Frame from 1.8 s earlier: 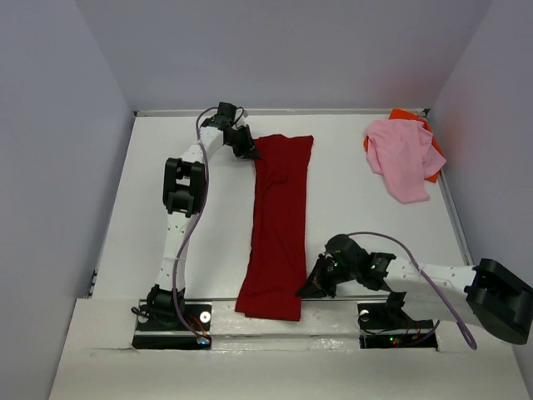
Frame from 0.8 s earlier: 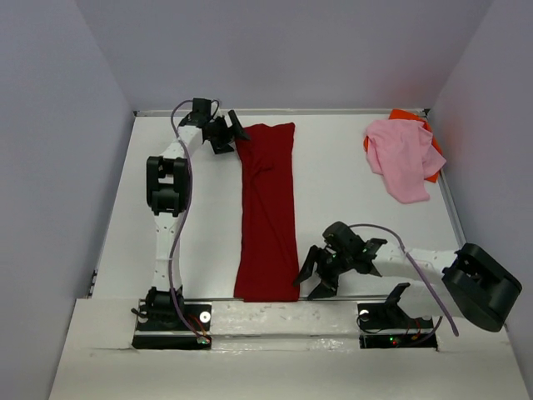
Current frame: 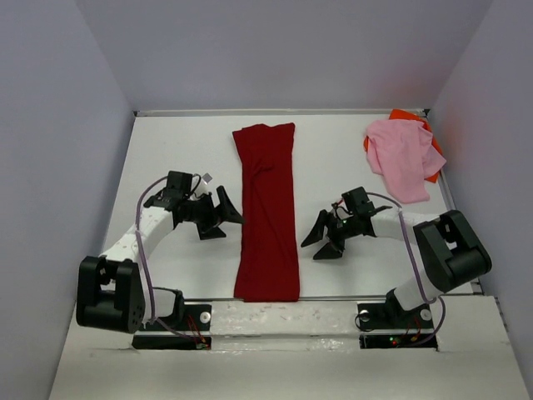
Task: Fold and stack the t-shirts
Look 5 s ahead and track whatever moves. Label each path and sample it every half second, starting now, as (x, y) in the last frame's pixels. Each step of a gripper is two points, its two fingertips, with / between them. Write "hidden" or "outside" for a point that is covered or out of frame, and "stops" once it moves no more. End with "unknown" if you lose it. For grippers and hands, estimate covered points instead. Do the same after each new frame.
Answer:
robot's left gripper: (226, 233)/(244, 220) (224, 263)/(242, 251) (223, 272)/(240, 265) (228, 278)/(247, 270) (244, 284)/(264, 277) (233, 288)/(255, 280) (234, 287)/(258, 278) (244, 286)/(264, 277) (248, 288)/(262, 282) (251, 290)/(252, 290) (250, 279)/(251, 279)
robot's right gripper: (301, 246)/(312, 257) (309, 263)/(319, 272) (308, 284)/(320, 288) (296, 283)/(308, 285) (294, 282)/(305, 283) (292, 282)/(304, 284) (293, 284)/(305, 285) (292, 284)/(300, 285) (287, 284)/(295, 286) (293, 286)/(293, 286) (288, 277)/(288, 277)

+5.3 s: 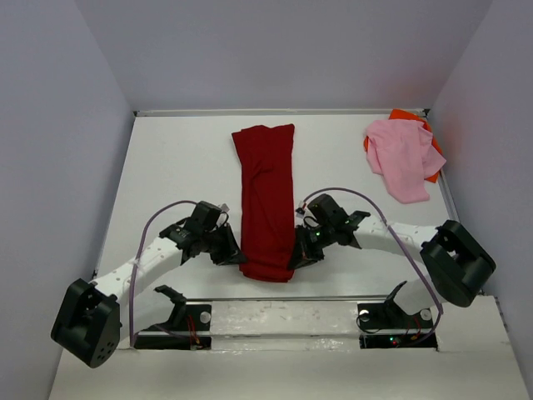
dark red t-shirt: (266, 202) (266, 193) (266, 185) (265, 183) (265, 181) (265, 179) (266, 178) stops
robot's left gripper: (245, 261)/(246, 261) (246, 253)/(246, 253) (244, 225)/(245, 224) (241, 220)/(241, 219) (242, 212)/(243, 212) (247, 211)/(247, 210) (238, 209)/(256, 201) (224, 206)/(246, 199) (243, 223)/(243, 223) (259, 221)/(259, 221) (271, 224)/(271, 224)
robot's right gripper: (288, 268)/(288, 268) (288, 248)/(288, 248) (289, 231)/(289, 231) (285, 218)/(285, 218) (285, 214)/(285, 214) (286, 217)/(286, 217) (287, 213)/(288, 213) (286, 203)/(294, 208) stops

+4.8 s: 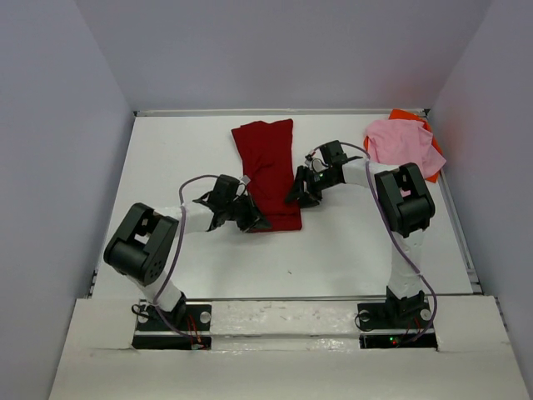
robot's right gripper: (285, 201)/(294, 207) (286, 202)/(294, 209) (283, 199)/(291, 207) (281, 209)/(290, 216) (288, 214)/(288, 214) (276, 197)/(276, 197) (280, 183)/(280, 183) (285, 174)/(288, 186) (286, 158)/(296, 170) (290, 206)/(301, 203) (274, 212)/(282, 196)

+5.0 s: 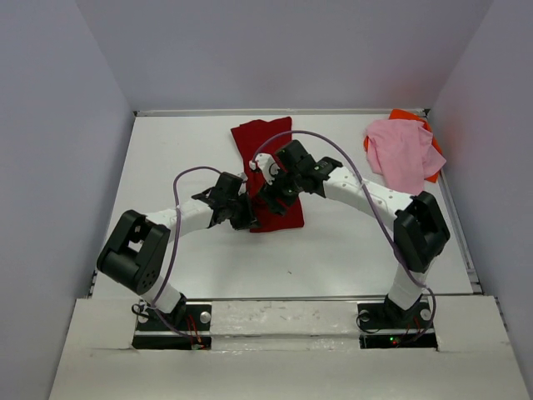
dark red t-shirt: (270, 173) (270, 173) (270, 173) (270, 172) (269, 171) (268, 171) (267, 170) (266, 169) (265, 168) (264, 167) (261, 163)
robot's left gripper: (261, 225)/(261, 225) (259, 228)/(259, 228) (256, 228)/(256, 228) (263, 227)/(263, 227) (261, 228)/(261, 228) (258, 229)/(258, 229) (257, 230)/(257, 230) (255, 232)/(255, 232) (250, 188)/(250, 188) (253, 183)/(253, 183) (255, 182)/(255, 182)
robot's right gripper: (272, 209)/(280, 194) (266, 189)/(271, 172) (264, 198)/(267, 181) (263, 207)/(266, 191) (257, 194)/(257, 194) (255, 174)/(255, 174) (248, 187)/(254, 174) (249, 168)/(258, 152) (266, 163)/(266, 163) (281, 190)/(281, 190) (270, 186)/(270, 186)

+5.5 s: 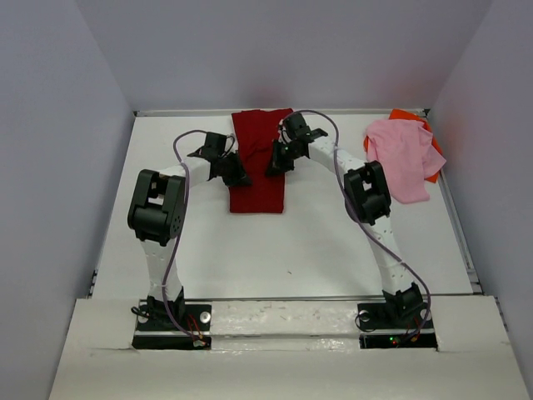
dark red t-shirt: (259, 160) (265, 161) (259, 179) (260, 197) (259, 200) stops
robot's left gripper: (251, 182)/(251, 182) (249, 185)/(249, 185) (248, 208)/(248, 208) (256, 231)/(256, 231) (245, 227)/(266, 216) (241, 268)/(260, 249) (257, 281)/(274, 260) (255, 281)/(267, 259) (249, 278)/(255, 261) (253, 265)/(258, 252) (253, 266)/(257, 253)
robot's right gripper: (267, 175)/(267, 175) (285, 185)/(285, 185) (296, 202)/(296, 202) (296, 206)/(296, 206) (307, 222)/(316, 227) (307, 230)/(314, 235) (308, 245)/(315, 252) (303, 237)/(310, 246) stops

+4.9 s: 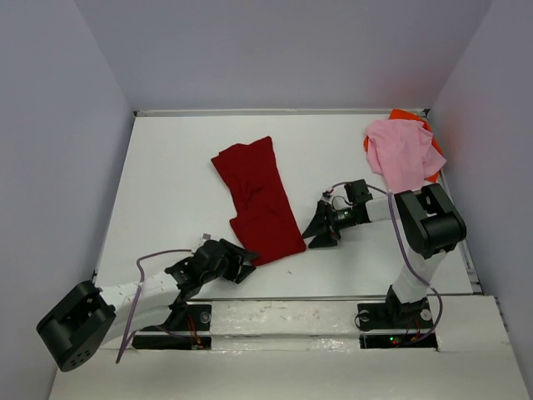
dark red t-shirt: (259, 201) (259, 201) (259, 201) (263, 202) (264, 201) (263, 195) (261, 188) (258, 182) (259, 180) (261, 175) (261, 172)
robot's left gripper: (253, 266)/(258, 253) (254, 266)/(258, 253) (256, 261)/(257, 259) (257, 258)/(257, 256) (257, 255)/(258, 253) (259, 233)/(260, 231) (243, 207)/(243, 205) (236, 190)/(237, 188) (245, 164)/(246, 163) (251, 155)/(252, 154) (242, 156)/(243, 155)
robot's right gripper: (302, 237)/(308, 246) (296, 243)/(302, 249) (296, 249)/(296, 249) (300, 251)/(300, 251) (300, 238)/(300, 238) (297, 227)/(297, 227) (288, 203)/(288, 203) (279, 185)/(279, 185) (282, 178)/(282, 178) (284, 167)/(284, 167) (287, 158)/(287, 158)

